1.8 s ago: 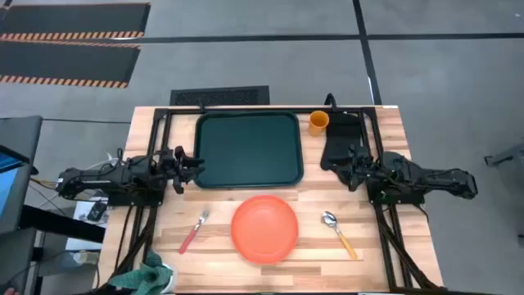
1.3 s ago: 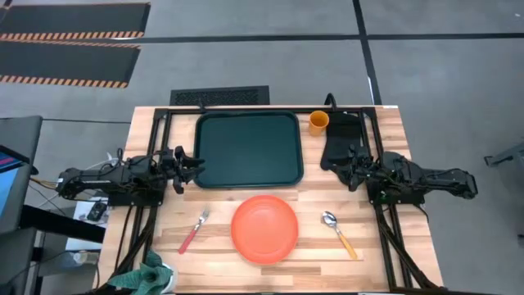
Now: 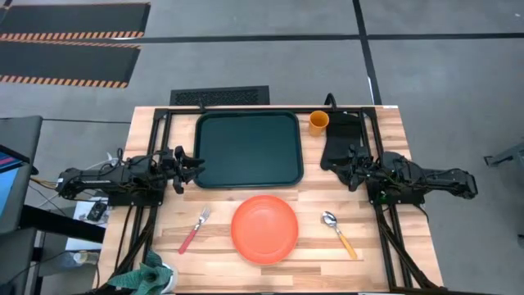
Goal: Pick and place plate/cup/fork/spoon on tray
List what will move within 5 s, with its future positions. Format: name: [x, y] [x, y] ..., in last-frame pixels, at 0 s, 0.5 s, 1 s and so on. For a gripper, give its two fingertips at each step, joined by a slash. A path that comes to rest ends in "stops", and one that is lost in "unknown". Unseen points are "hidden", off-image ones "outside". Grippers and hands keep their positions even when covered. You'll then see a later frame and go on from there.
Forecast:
orange-red plate: [264, 229] [264, 229] [264, 229] [264, 229] [264, 229] [263, 229] [261, 227] [258, 226] [267, 228] [270, 219] [262, 187]
robot's left gripper: [205, 162]/[205, 168] [204, 158]/[204, 161] [202, 153]/[200, 151] [191, 137]/[187, 137] [231, 168]/[229, 172] [223, 203]/[231, 213] [231, 205]/[240, 213] [231, 206]/[237, 211] [244, 213]/[245, 213] [243, 202]/[243, 202] [242, 159]/[242, 159]
robot's right gripper: [325, 167]/[325, 160] [325, 167]/[325, 160] [326, 166]/[325, 161] [327, 157]/[327, 155] [341, 156]/[336, 154] [322, 187]/[323, 183] [311, 189]/[315, 185] [307, 192]/[311, 188] stops

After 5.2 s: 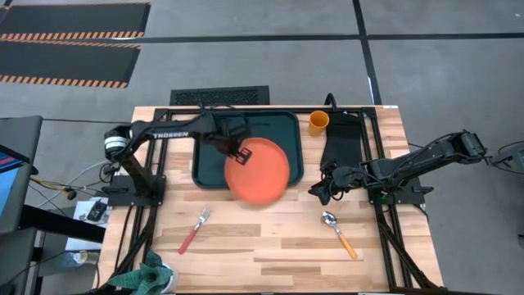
orange-red plate: [257, 170] [238, 155] [232, 152] [232, 152] [232, 152] [234, 156] [252, 152] [270, 157] stops
robot's left gripper: [232, 150]/[232, 150] [210, 133]/[210, 133] [203, 145]/[203, 145] [204, 148]/[204, 148] [204, 148]/[204, 148] [207, 155]/[207, 155] [226, 152]/[226, 152] [243, 153]/[243, 153] [240, 152]/[240, 152] [240, 153]/[245, 153] [240, 148]/[248, 148]

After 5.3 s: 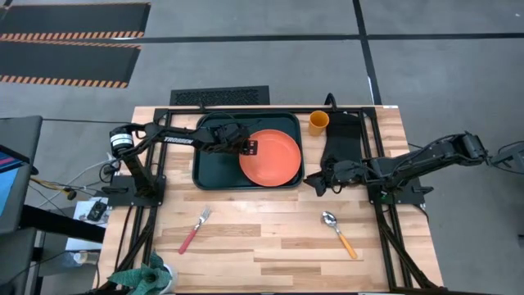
orange cup: [318, 123] [318, 123] [319, 123] [319, 123] [319, 123] [309, 117] [294, 114] [288, 119] stops
robot's left gripper: [242, 147]/[250, 148] [245, 144]/[252, 144] [253, 130]/[261, 131] [258, 118]/[265, 119] [256, 118]/[264, 119] [253, 120]/[259, 121] [247, 123]/[254, 125] [246, 122]/[253, 124] [246, 122]/[253, 124] [245, 123]/[252, 125] [218, 132]/[224, 137]
robot's right gripper: [302, 180]/[306, 177] [313, 137]/[319, 135] [330, 125]/[338, 126] [323, 124]/[331, 125] [324, 126]/[326, 126] [317, 112]/[317, 112] [296, 108]/[296, 108] [294, 114]/[295, 114] [292, 115]/[297, 113] [289, 111]/[298, 106] [313, 98]/[321, 91]

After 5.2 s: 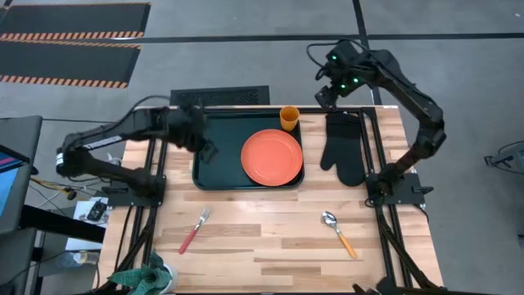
fork with pink handle: [194, 231] [194, 231] [194, 231] [194, 231] [193, 231] [197, 230] [208, 213] [215, 173] [221, 152] [224, 160] [224, 161]
robot's left gripper: [211, 146]/[217, 151] [200, 186]/[208, 193] [191, 218]/[199, 224] [190, 225]/[198, 229] [188, 227]/[194, 232] [195, 229]/[196, 229] [216, 215]/[217, 215] [223, 162]/[224, 162] [222, 151]/[223, 151] [224, 160]/[225, 160] [222, 160]/[226, 160]
robot's right gripper: [321, 100]/[330, 93] [332, 113]/[340, 106] [331, 124]/[338, 116] stops

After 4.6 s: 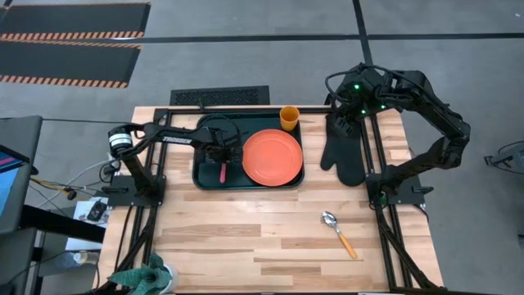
spoon with yellow handle: [339, 234] [339, 234] [339, 234] [339, 234] [339, 234] [339, 234] [337, 232] [335, 228] [276, 240] [269, 244] [269, 244]
robot's left gripper: [224, 160]/[225, 160] [222, 160]/[226, 160] [223, 158]/[232, 158] [223, 156]/[231, 157] [241, 149]/[250, 151] [256, 149]/[264, 153] [257, 157]/[265, 163] [259, 159]/[266, 166] [285, 167]/[288, 177] [262, 193]/[264, 203] [243, 210]/[247, 219]
robot's right gripper: [330, 123]/[337, 113] [330, 123]/[337, 113] [333, 126]/[340, 116] [349, 166]/[356, 159] [348, 210]/[356, 203] [339, 234]/[346, 226] [340, 239]/[346, 233] [331, 235]/[332, 234] [320, 218]/[320, 218] [315, 229]/[318, 225] [296, 243]/[296, 234]

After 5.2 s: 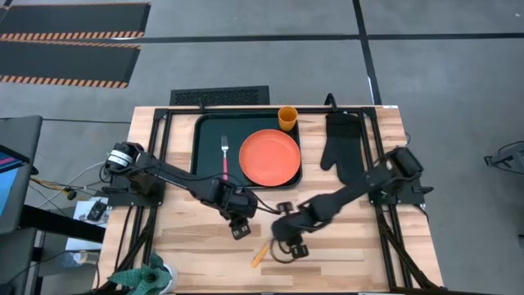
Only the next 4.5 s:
spoon with yellow handle: [269, 244] [269, 244] [275, 237] [281, 220] [292, 201] [305, 197] [307, 190] [299, 181] [290, 176] [289, 175]
robot's left gripper: [240, 215]/[244, 224] [233, 217]/[236, 227] [233, 216]/[236, 226] [230, 209]/[233, 219] [259, 189]/[262, 199] [280, 170]/[275, 175] [289, 176]/[280, 176] [291, 173]/[281, 174] [289, 179]/[280, 179] [288, 179]/[283, 179]
robot's right gripper: [282, 243]/[280, 234] [277, 249]/[270, 238] [275, 235]/[274, 234] [283, 217]/[283, 216] [288, 201]/[288, 200] [306, 201]/[306, 198] [309, 191]/[309, 187] [300, 185]/[300, 181] [289, 177]/[289, 173] [287, 178]/[287, 174]

